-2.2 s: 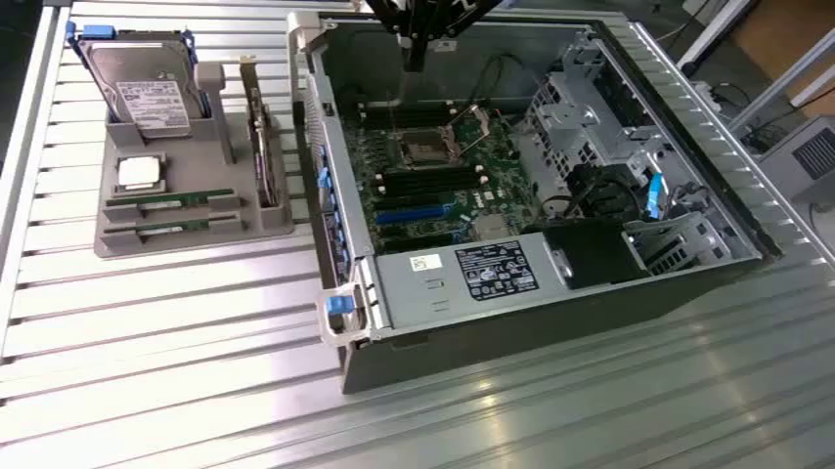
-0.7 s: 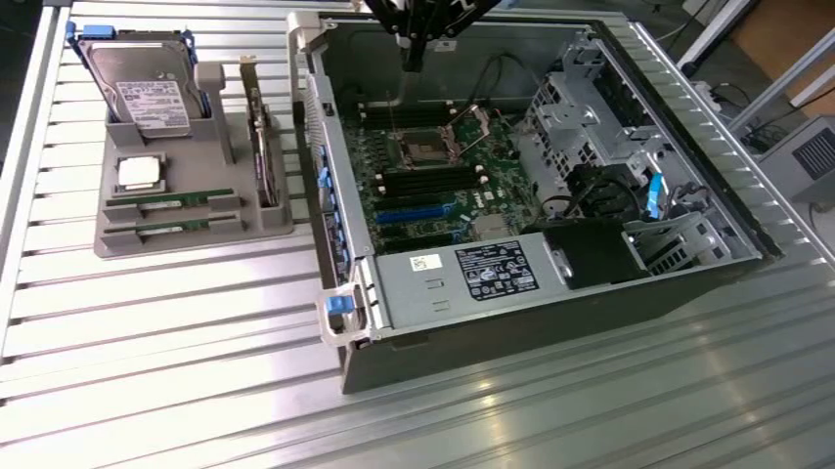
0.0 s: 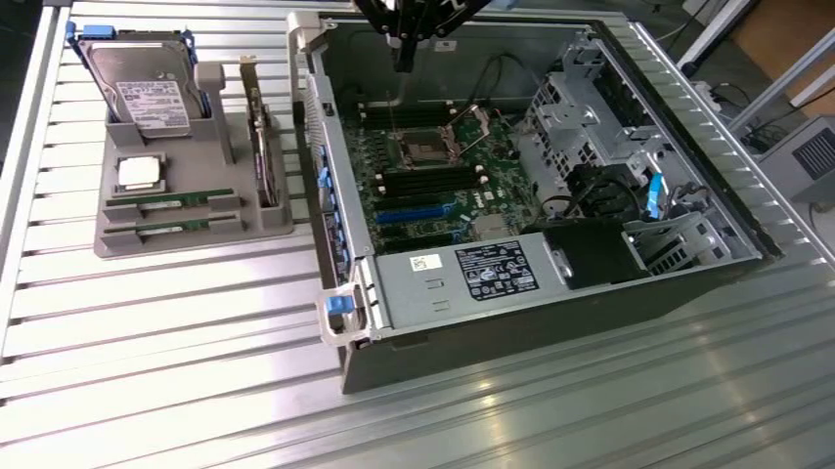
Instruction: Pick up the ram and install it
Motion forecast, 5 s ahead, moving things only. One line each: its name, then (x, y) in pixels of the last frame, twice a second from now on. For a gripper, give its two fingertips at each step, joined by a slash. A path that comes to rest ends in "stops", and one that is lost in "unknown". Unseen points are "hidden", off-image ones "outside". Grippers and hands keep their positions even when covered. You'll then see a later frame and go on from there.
gripper: (407, 66)/(407, 66) (401, 66)/(401, 66) (398, 66)/(398, 66) (397, 66)/(397, 66) (397, 66)/(396, 66) (396, 66)/(396, 66) (393, 66)/(392, 66) stops

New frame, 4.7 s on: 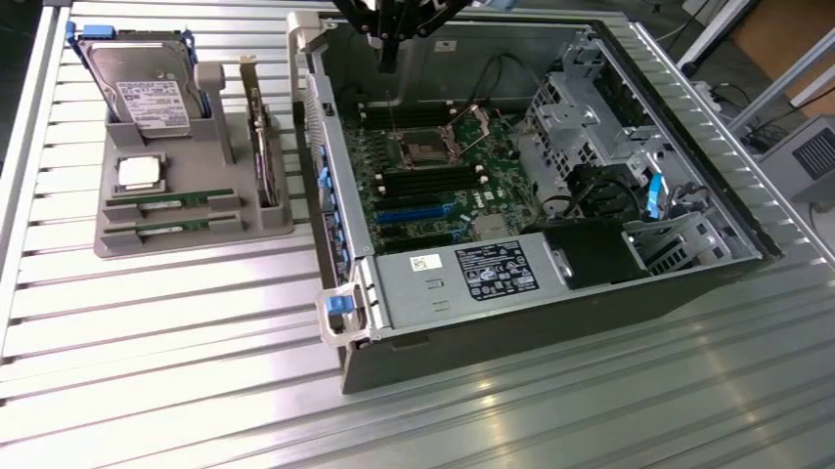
gripper: (388, 67)/(388, 67) (387, 67)/(387, 67) (385, 67)/(385, 67) (381, 67)/(381, 67) (376, 67)/(375, 67) (370, 67)/(370, 67) (364, 67)/(364, 67) (360, 67)/(360, 67) (356, 68)/(356, 67) stops

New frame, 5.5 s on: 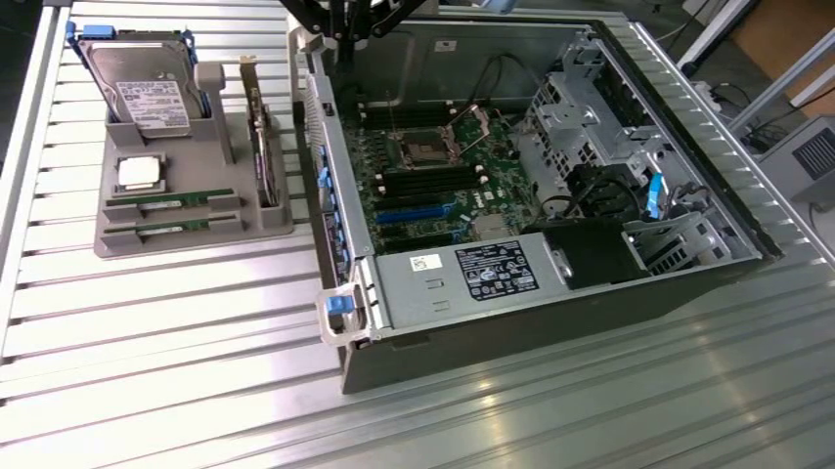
gripper: (347, 68)/(346, 68) (344, 68)/(344, 68) (341, 68)/(341, 68) (338, 68)/(338, 68) (335, 68)/(335, 68) (333, 68)/(333, 68) (330, 68)/(330, 68) (326, 68)/(326, 68) (322, 68)/(322, 68) (318, 68)/(318, 68) (315, 68)/(315, 68)

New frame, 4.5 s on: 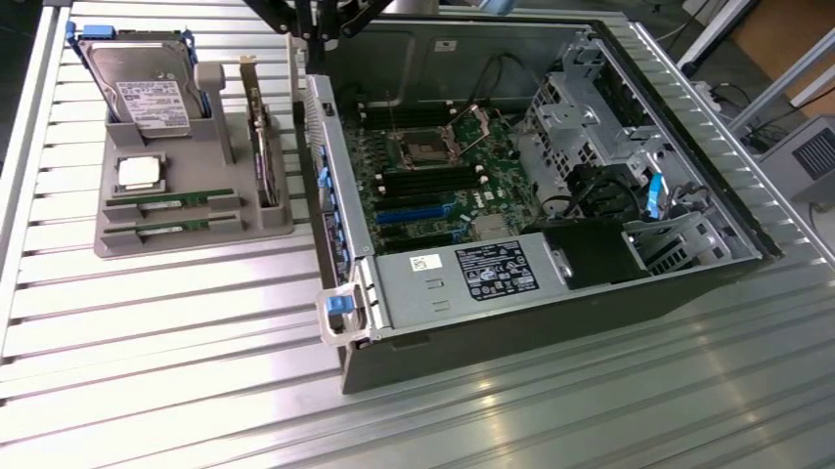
gripper: (318, 68)/(318, 68) (315, 68)/(315, 68) (312, 68)/(311, 68) (307, 68)/(307, 68) (300, 69)/(300, 69) (296, 69)/(295, 69) (291, 69)/(291, 69) (285, 69)/(285, 69) (282, 69)/(282, 69) stops

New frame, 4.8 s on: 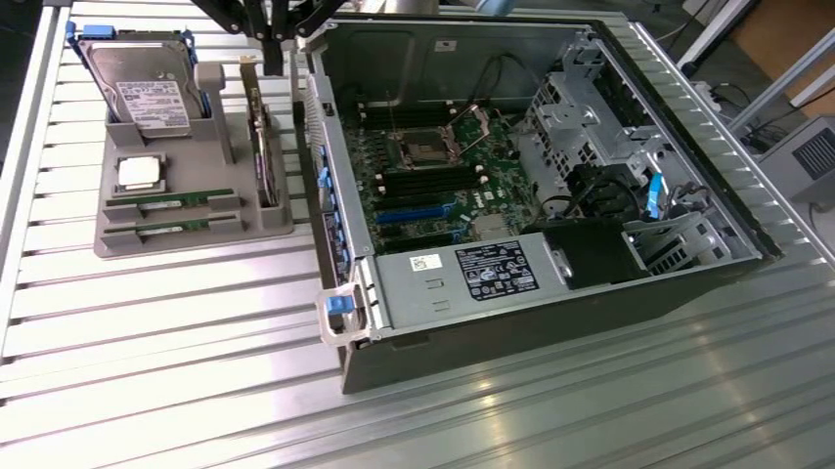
gripper: (278, 69)/(278, 69) (276, 69)/(276, 69) (273, 69)/(273, 69) (270, 69)/(269, 69) (266, 69)/(266, 69) (262, 70)/(262, 70) (259, 70)/(259, 70) (256, 70)/(256, 70) (253, 70)/(252, 70) stops

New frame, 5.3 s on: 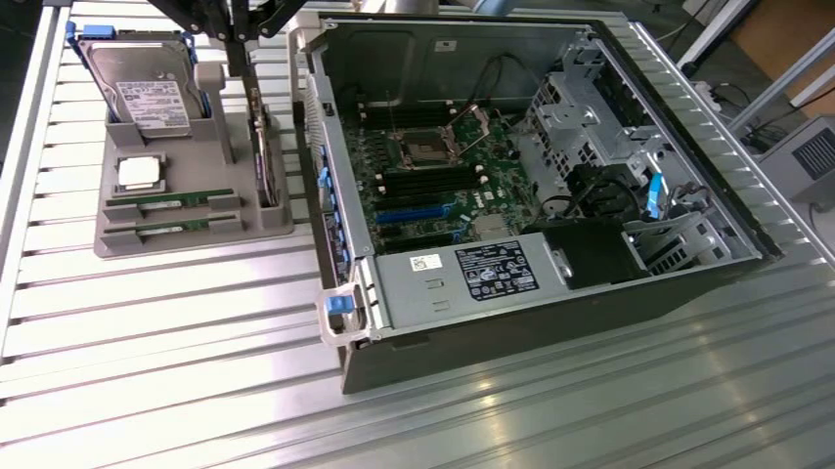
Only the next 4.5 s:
gripper: (245, 70)/(245, 70) (240, 70)/(240, 70) (237, 70)/(237, 70) (232, 70)/(232, 70) (227, 71)/(227, 71) (221, 71)/(220, 71) stops

